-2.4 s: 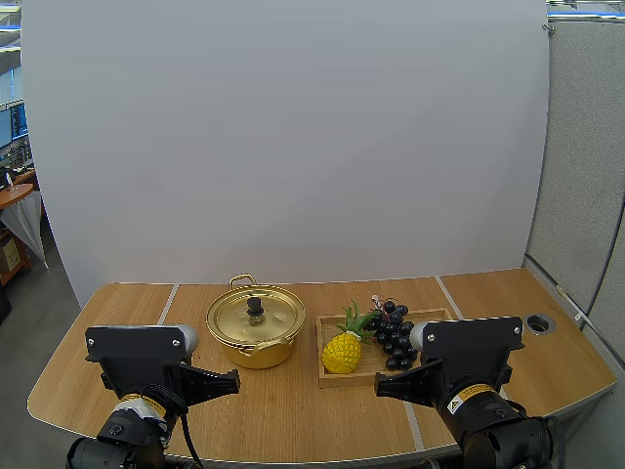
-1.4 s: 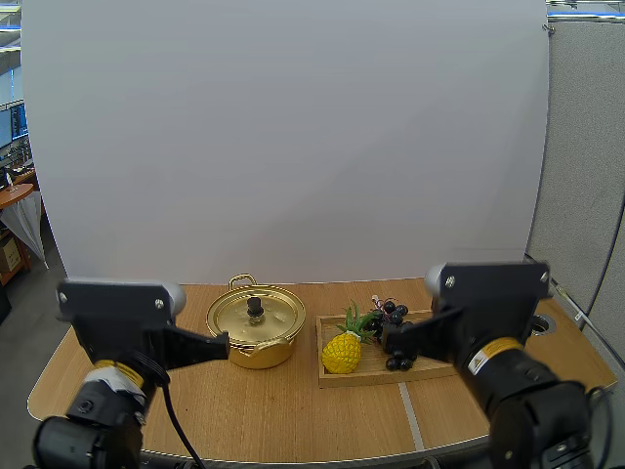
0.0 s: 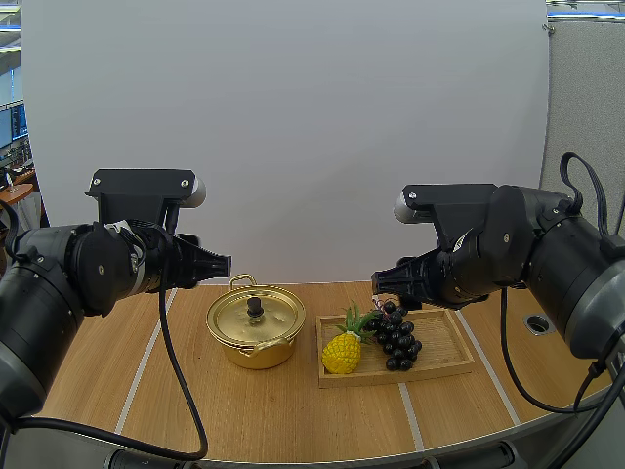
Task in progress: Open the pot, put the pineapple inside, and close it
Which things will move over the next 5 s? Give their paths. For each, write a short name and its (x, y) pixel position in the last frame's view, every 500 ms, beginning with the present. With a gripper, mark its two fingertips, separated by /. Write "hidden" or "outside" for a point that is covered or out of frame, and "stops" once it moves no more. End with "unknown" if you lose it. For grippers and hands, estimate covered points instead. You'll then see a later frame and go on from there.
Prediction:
gold pot lid with black knob: (256, 315) (256, 315) (256, 315) (256, 315) (256, 315) (256, 315) (251, 270) (240, 158) (216, 34) hidden hidden
robot's left gripper: (159, 253)/(204, 254) (162, 245)/(211, 264) (205, 257)/(242, 279) (229, 270)/(260, 286) (244, 287)/(271, 306) (247, 290)/(272, 308) (252, 295)/(271, 307) (256, 283)/(266, 289) outside outside outside
robot's right gripper: (399, 294)/(450, 290) (388, 292)/(442, 291) (387, 281)/(441, 281) (387, 280)/(441, 280) (387, 280)/(441, 280) (387, 280)/(441, 280) (387, 280)/(441, 280) (387, 280)/(441, 280) (387, 280)/(441, 280) (383, 278)/(436, 280) (375, 292)/(427, 297)

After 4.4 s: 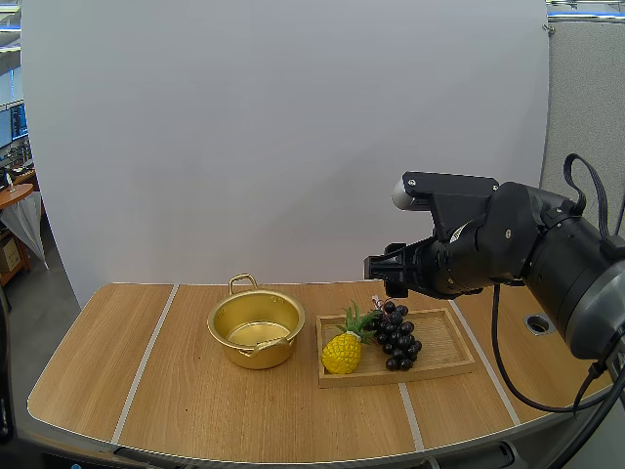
yellow toy pineapple: (346, 344) (346, 344) (346, 344) (346, 344) (346, 344) (346, 344) (346, 344) (345, 344) (285, 292) (259, 299) (256, 312)
robot's right gripper: (386, 279)/(440, 280) (377, 288)/(430, 292) (361, 294)/(411, 304) (343, 293)/(391, 308) (330, 328)/(374, 343) (325, 333)/(366, 349) (324, 346)/(364, 362) (326, 348)/(361, 362) (261, 280)/(300, 284) (235, 303)/(272, 297) (242, 334)/(277, 324)

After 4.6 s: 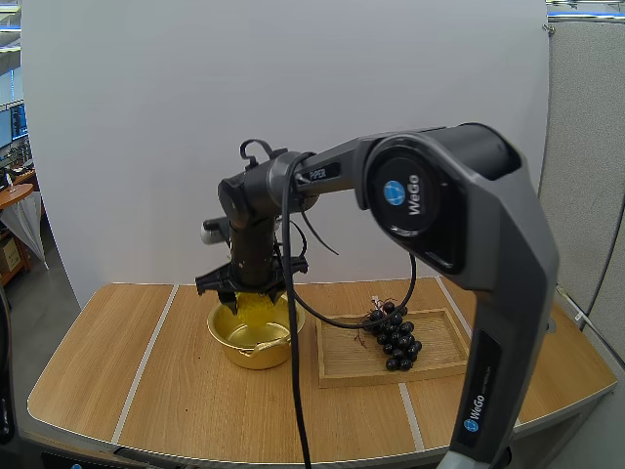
yellow toy pineapple: (256, 304) (256, 314) (257, 323) (257, 330) stops
robot's right gripper: (238, 314)/(274, 306) (242, 336)/(277, 326) (238, 337)/(277, 326) (233, 297)/(277, 288) (249, 233)/(301, 227) (282, 239)/(340, 230) (318, 304)/(371, 289) (349, 284)/(351, 283) (361, 278)/(362, 278) (373, 285)/(373, 285) (358, 283)/(358, 283)

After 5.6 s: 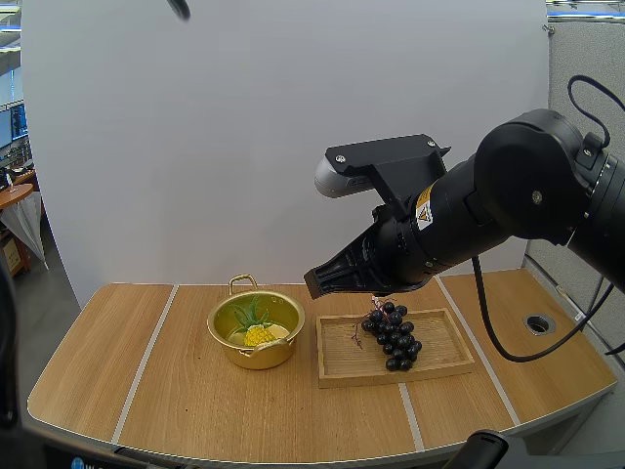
gold pot lid with black knob: hidden (216, 16) (223, 124) (226, 236) (236, 303) (246, 298) (255, 298) (257, 311) stops
robot's left gripper: outside outside (222, 104)/(235, 111) (228, 226)/(238, 235) (238, 273)/(248, 282) (251, 269)/(260, 278) (255, 278)/(265, 286) (257, 292)/(266, 300) (257, 292)/(266, 300) (258, 297)/(267, 304) (252, 294)/(276, 313)

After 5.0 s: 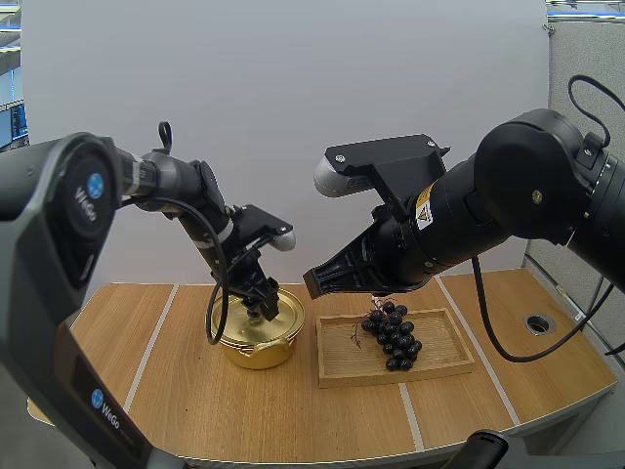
robot's left gripper: (252, 294)/(276, 313) (240, 192)/(270, 218) (184, 62)/(235, 103) (163, 69)/(166, 71) (163, 130)/(163, 130) (147, 154)/(147, 154) (134, 182)/(134, 182) (132, 188)/(133, 188) (160, 257)/(160, 257) (180, 318)/(180, 318) (189, 343)/(189, 343)
robot's right gripper: (355, 279)/(355, 279) (355, 279)/(355, 279) (355, 279)/(355, 279) (352, 281)/(352, 281) (393, 236)/(393, 236) (510, 185)/(510, 185) (580, 148)/(580, 148) (541, 189)/(541, 189) (442, 281)/(442, 281) (447, 322)/(447, 322) (441, 345)/(441, 345)

